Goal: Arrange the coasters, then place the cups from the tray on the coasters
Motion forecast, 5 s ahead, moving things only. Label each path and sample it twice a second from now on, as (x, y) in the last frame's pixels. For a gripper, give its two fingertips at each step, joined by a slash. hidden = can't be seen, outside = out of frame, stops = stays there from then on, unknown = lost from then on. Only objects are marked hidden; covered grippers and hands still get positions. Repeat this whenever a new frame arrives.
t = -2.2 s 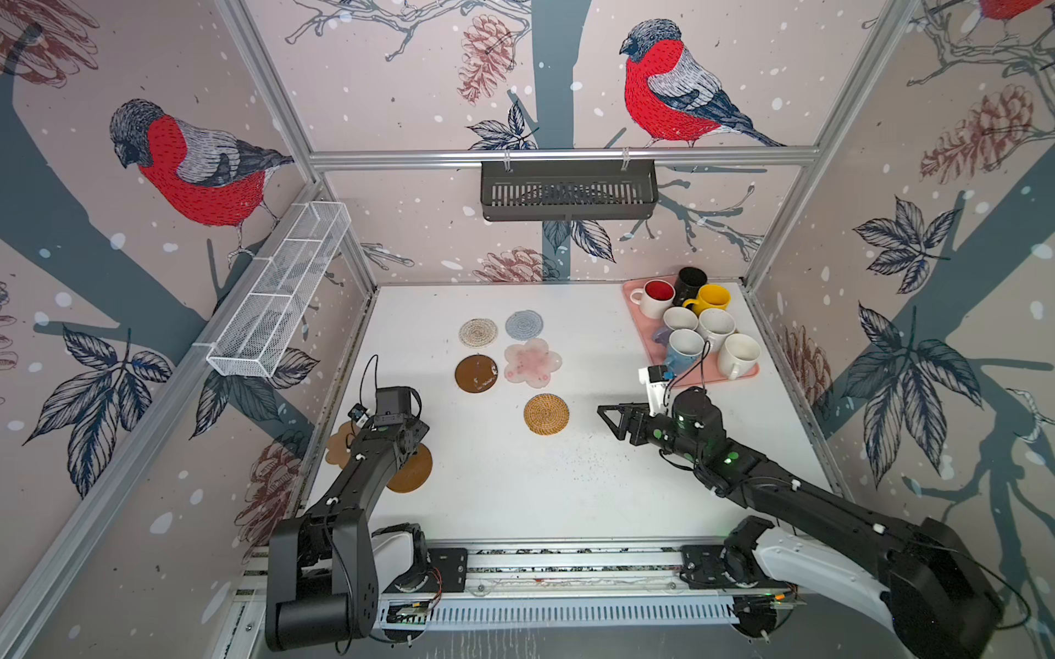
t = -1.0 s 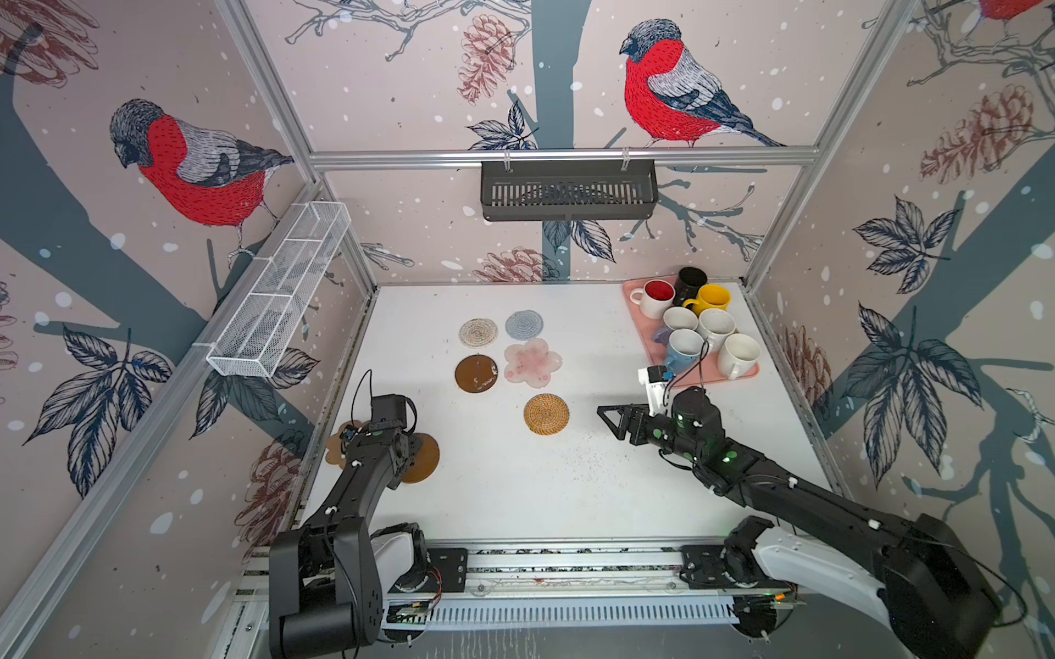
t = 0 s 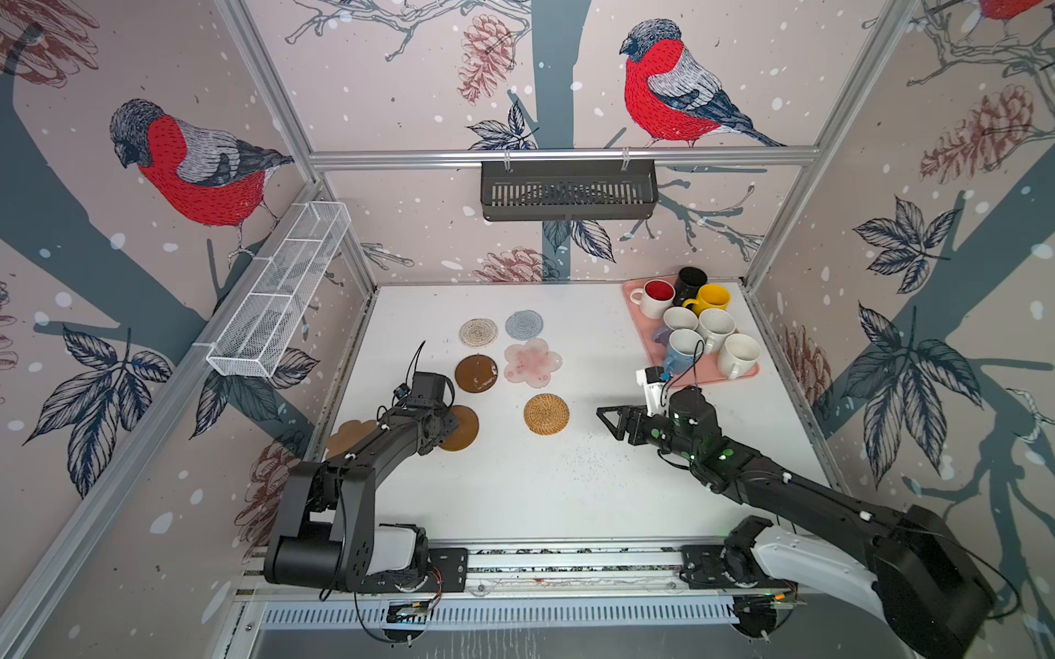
left gripper: (440, 440)/(453, 427) (453, 428)/(467, 414) (457, 423)/(471, 407) (462, 387)/(471, 371) (464, 403)/(471, 384) (465, 415)/(470, 393) (463, 417)/(468, 394) (450, 410)/(447, 385) (423, 404)/(418, 381) (393, 412)/(402, 396) (373, 426)/(386, 412)
right gripper: (597, 410)/(618, 438) (595, 412)/(617, 440) (592, 414)/(613, 440) (567, 412)/(584, 433) (544, 411)/(555, 429) (525, 413)/(532, 431) (513, 419)/(521, 437) (520, 406)/(532, 425) (564, 418)/(583, 442) (577, 424)/(599, 452) (579, 428)/(601, 456)

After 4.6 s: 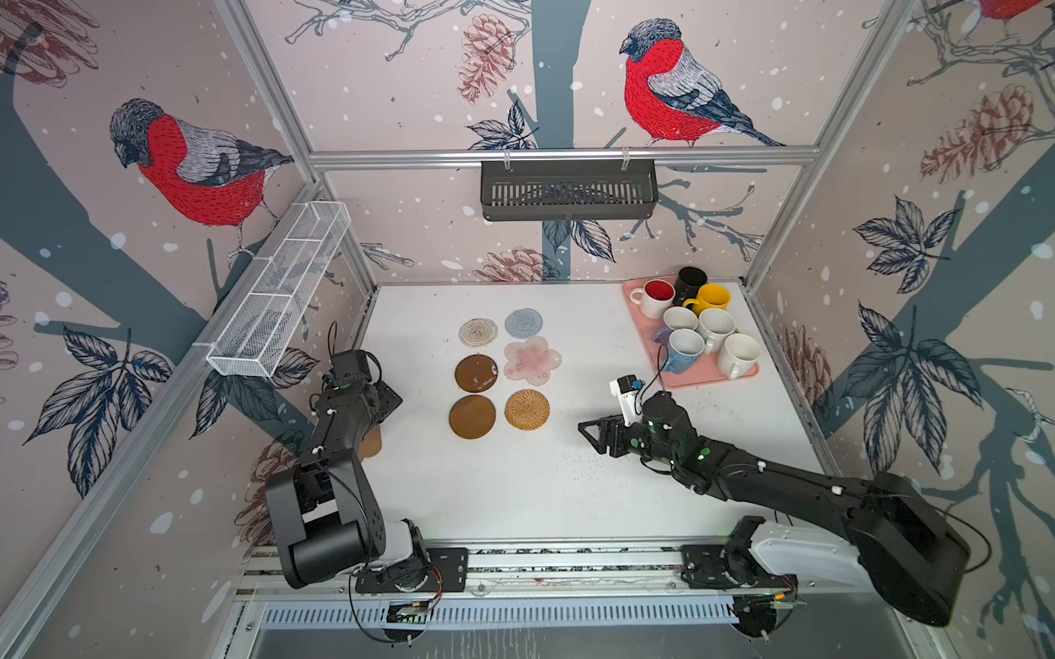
left gripper: (389, 414)/(401, 399) (371, 428)/(384, 414) (377, 433)/(391, 416) (389, 437)/(404, 418) (375, 428)/(390, 413) (366, 425)/(380, 410) (360, 424)/(372, 409) stops

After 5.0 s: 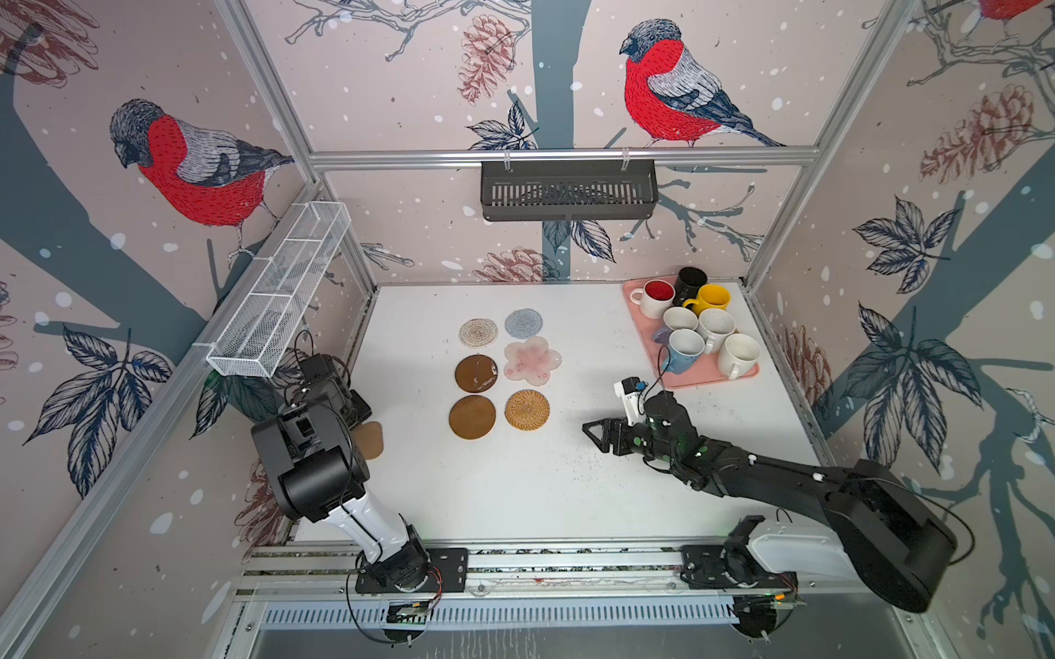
paw-shaped cork coaster: (354, 442) (354, 442) (354, 442) (354, 442) (354, 442) (354, 442) (354, 442) (366, 437) (391, 428) (414, 427) (415, 427)
left gripper: (359, 425)/(371, 412) (373, 425)/(386, 412) (358, 427)/(371, 412) (359, 429)/(371, 415) (359, 429)/(370, 416) (358, 428)/(369, 415) (358, 428)/(369, 415) (367, 425)/(381, 411) (391, 418)/(406, 405) (409, 418)/(427, 405) (406, 411)/(425, 398)

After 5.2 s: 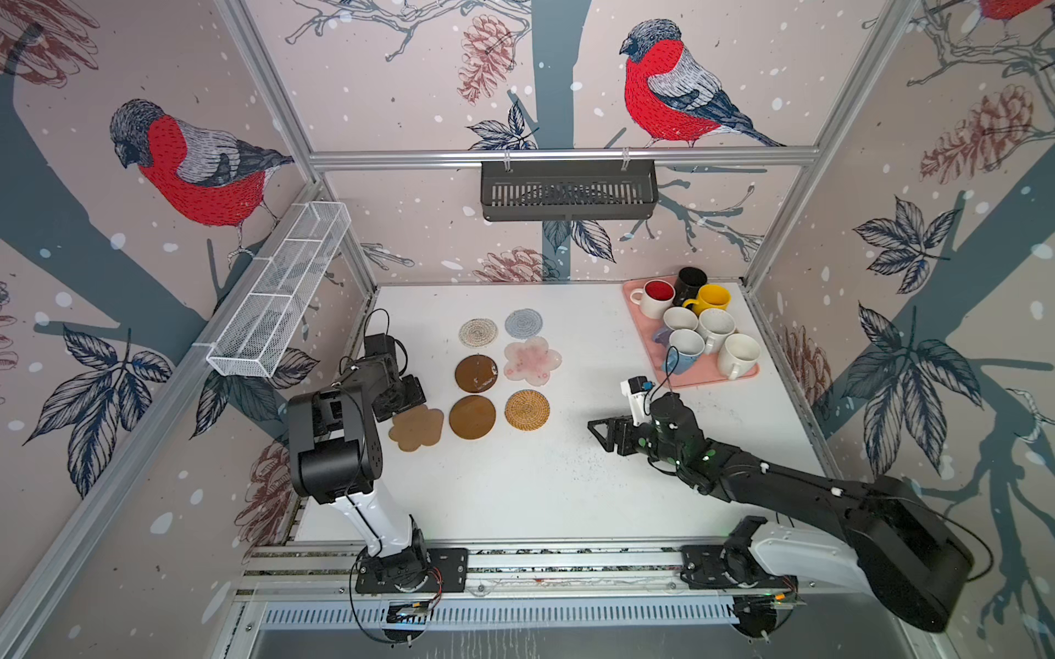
paw-shaped cork coaster: (415, 427) (415, 440) (434, 453) (442, 459) (443, 460) (446, 460) (452, 460) (460, 461) (468, 461) stops
left gripper: (407, 412)/(425, 399) (407, 423)/(425, 412) (425, 434)/(444, 421) (430, 434)/(448, 420) (428, 442)/(446, 427) (431, 450)/(449, 435) (438, 454)/(454, 439) (444, 454)/(461, 438) (450, 453)/(467, 437) (485, 425)/(496, 403) (527, 389)/(530, 361)
right gripper: (587, 423)/(608, 451) (588, 422)/(608, 450) (588, 420)/(608, 450) (590, 420)/(608, 450) (590, 421)/(608, 450) (589, 422)/(607, 451) (588, 422)/(606, 451) (588, 423)/(606, 451) (588, 423)/(605, 451) (604, 396)/(614, 425) (623, 363)/(626, 392)

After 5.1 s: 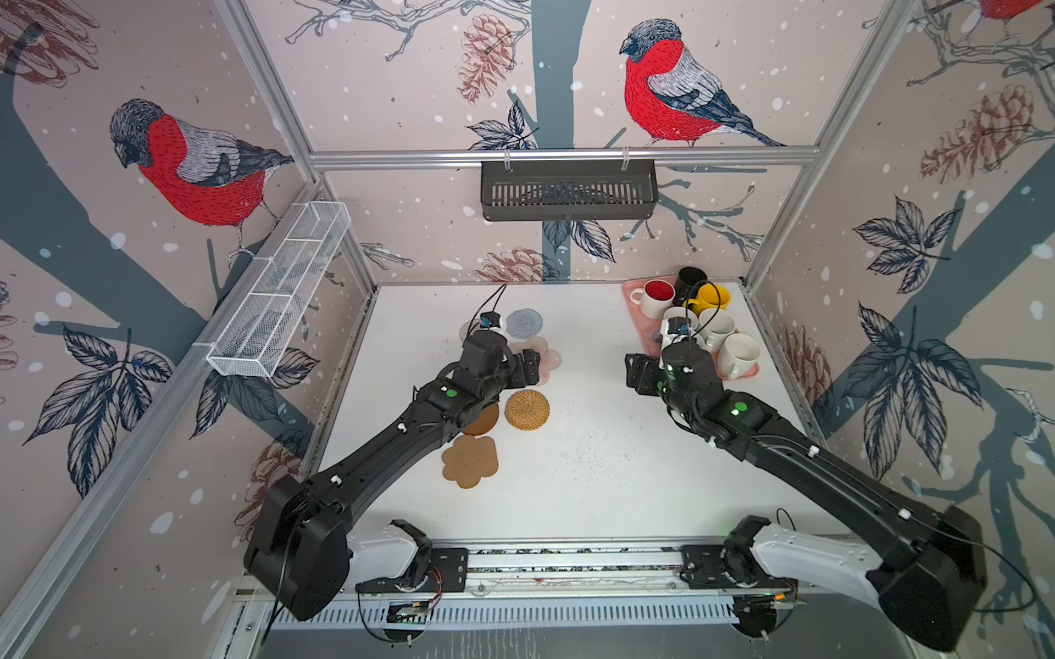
left gripper: (536, 382)/(537, 353) (545, 392)/(547, 364) (544, 401)/(547, 375) (544, 406)/(547, 380) (544, 407)/(547, 381) (565, 399)/(572, 372) (608, 390)/(622, 364) (649, 390)/(663, 367) (664, 390)/(676, 370) (668, 384)/(678, 365) (668, 379)/(677, 361)
right gripper: (626, 356)/(628, 386) (639, 348)/(639, 376) (649, 342)/(649, 370) (653, 340)/(653, 368) (656, 346)/(656, 375) (666, 350)/(664, 376) (697, 354)/(692, 377) (714, 349)/(710, 381) stops

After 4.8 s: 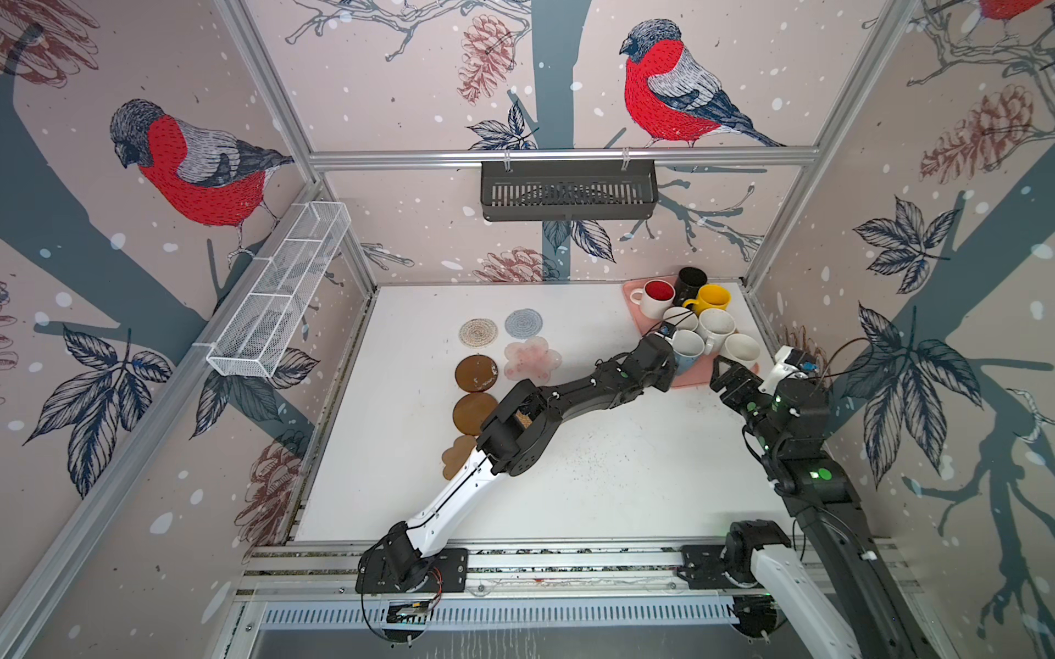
light blue mug: (682, 351) (682, 351) (683, 349) (686, 346) (681, 344) (668, 343) (613, 346) (559, 347) (505, 347) (488, 341) (482, 325)
left gripper: (668, 379)/(678, 361) (668, 379)/(676, 361) (668, 377)/(676, 361) (669, 374)/(678, 359) (665, 373)/(672, 358) (652, 373)/(658, 358) (602, 377)/(605, 362) (551, 375)/(549, 363) (500, 373)/(494, 364) (485, 364)/(478, 356) (481, 346)/(474, 339)
right gripper: (715, 356)/(712, 387) (715, 356)/(710, 387) (715, 356)/(710, 387) (714, 358)/(709, 389) (714, 359)/(711, 391) (708, 364)/(708, 395) (673, 379)/(681, 410) (652, 377)/(661, 409) (631, 376)/(642, 407) (625, 382)/(636, 414) (626, 387)/(636, 418)

